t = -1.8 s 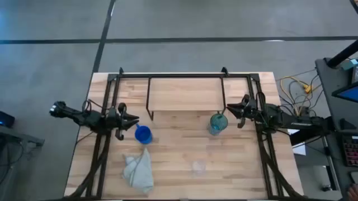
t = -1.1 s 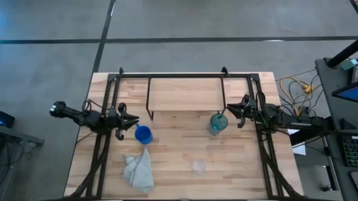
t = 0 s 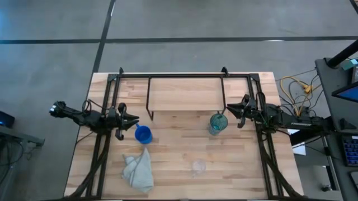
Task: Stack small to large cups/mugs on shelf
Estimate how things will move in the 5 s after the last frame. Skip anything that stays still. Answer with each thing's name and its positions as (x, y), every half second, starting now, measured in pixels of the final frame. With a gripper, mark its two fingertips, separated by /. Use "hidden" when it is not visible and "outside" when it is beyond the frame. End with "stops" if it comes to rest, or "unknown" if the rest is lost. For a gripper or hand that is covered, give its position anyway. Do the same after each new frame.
robot's left gripper: (140, 119)/(140, 122) (140, 119)/(140, 122) (140, 119)/(140, 122) (137, 116)/(137, 118) (142, 115)/(142, 118) (172, 122)/(173, 125) (196, 140)/(197, 143) (196, 146)/(197, 148) (195, 163)/(197, 165) (190, 162)/(192, 163) (193, 165)/(195, 167)
robot's right gripper: (226, 106)/(227, 105) (226, 106)/(227, 105) (226, 106)/(227, 105) (229, 102)/(229, 101) (238, 95)/(237, 94) (222, 105)/(222, 103) (217, 104)/(217, 102) stops

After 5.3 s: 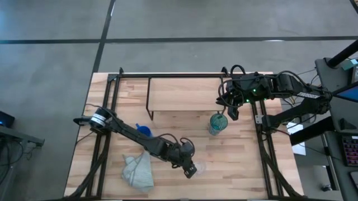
small clear plastic cup: (199, 167) (199, 167) (196, 167) (192, 166) (180, 137) (161, 98) (162, 98) (161, 96) stops
robot's left gripper: (194, 164)/(195, 166) (192, 164)/(194, 166) (191, 162)/(193, 163) (190, 160)/(190, 160) (176, 124)/(176, 124) (158, 91)/(158, 91) (159, 90)/(159, 90) (157, 85)/(160, 88) (162, 83)/(165, 85) (152, 80)/(155, 83) (140, 99)/(142, 101)
robot's right gripper: (216, 102)/(216, 100) (216, 102)/(216, 100) (216, 102)/(216, 100) (215, 102)/(216, 100) (215, 102)/(215, 100) (214, 106)/(215, 104) (212, 108)/(213, 106) (212, 108)/(212, 106) (209, 107)/(210, 105) (199, 122)/(198, 120) (185, 132)/(185, 129)

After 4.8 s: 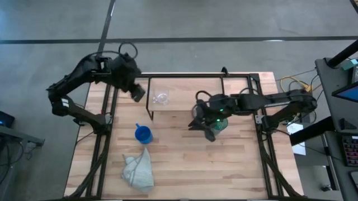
blue mug: (143, 135) (143, 135) (143, 135) (143, 135) (143, 135) (143, 135) (144, 135) (150, 140) (162, 139) (167, 131) (176, 117)
robot's left gripper: (140, 90)/(143, 92) (136, 112)/(139, 114) (133, 125)/(136, 127) (137, 130)/(140, 133) (132, 133)/(136, 134) (134, 134)/(138, 136) (136, 135)/(140, 137) (145, 137)/(145, 137) (158, 136)/(158, 136) (158, 125)/(158, 125) (171, 108)/(171, 108)
robot's right gripper: (188, 129)/(188, 127) (182, 131)/(182, 129) (181, 130)/(181, 128) (181, 130)/(181, 128) (182, 131)/(181, 129) (182, 131)/(181, 129) (182, 131)/(181, 129) (183, 134)/(183, 132) (187, 137)/(187, 135) (193, 131)/(193, 129) (200, 124)/(200, 122)

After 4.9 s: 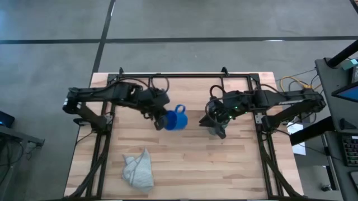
blue mug: (175, 119) (178, 106) (180, 96) stops
robot's left gripper: (168, 112)/(168, 112) (175, 94)/(175, 94) (173, 90)/(173, 90) (175, 90)/(175, 90) (174, 89)/(175, 90) (177, 85)/(178, 87) (183, 82)/(184, 84) stops
robot's right gripper: (199, 125)/(199, 122) (201, 124)/(201, 122) (202, 125)/(202, 123) (202, 124)/(201, 122) (202, 124)/(201, 122) (202, 124)/(201, 122) (203, 124)/(203, 122) (218, 135)/(218, 133) (216, 131)/(217, 129) (214, 131)/(214, 131) (220, 124)/(220, 124)

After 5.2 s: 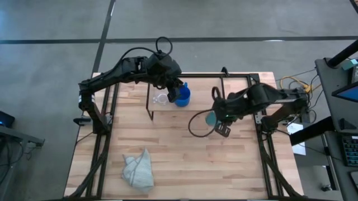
tall teal tumbler: (215, 117) (213, 99) (212, 95) (212, 95) (212, 93) stops
robot's left gripper: (183, 83)/(184, 85) (183, 83)/(184, 85) (185, 84)/(186, 86) (185, 83)/(186, 85) (185, 82)/(186, 84) (184, 80)/(185, 82) (177, 84)/(178, 86) (173, 92)/(173, 92) (171, 99)/(171, 99) (174, 96)/(174, 96) (173, 96)/(173, 96)
robot's right gripper: (218, 119)/(218, 119) (215, 100)/(215, 100) (214, 98)/(214, 98) (210, 99)/(210, 99) (210, 99)/(211, 98) (207, 96)/(209, 92) (207, 86)/(210, 82) (208, 97)/(208, 97) stops

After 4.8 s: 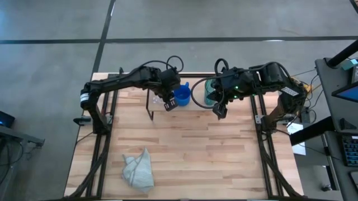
robot's left gripper: (173, 96)/(173, 96) (177, 95)/(177, 95) (176, 97)/(176, 97) (158, 86)/(158, 86) (132, 78)/(132, 78) (128, 88)/(128, 88) (124, 96)/(124, 96) (133, 106)/(133, 106) (137, 111)/(137, 111) (135, 111)/(135, 111) (138, 113)/(138, 113)
robot's right gripper: (208, 97)/(208, 97) (207, 97)/(207, 97) (207, 97)/(207, 97) (209, 96)/(209, 96) (217, 98)/(217, 98) (229, 104)/(229, 104) (234, 126)/(234, 126) (232, 131)/(232, 131) (230, 134)/(230, 134) (242, 133)/(242, 133) (239, 134)/(239, 134)

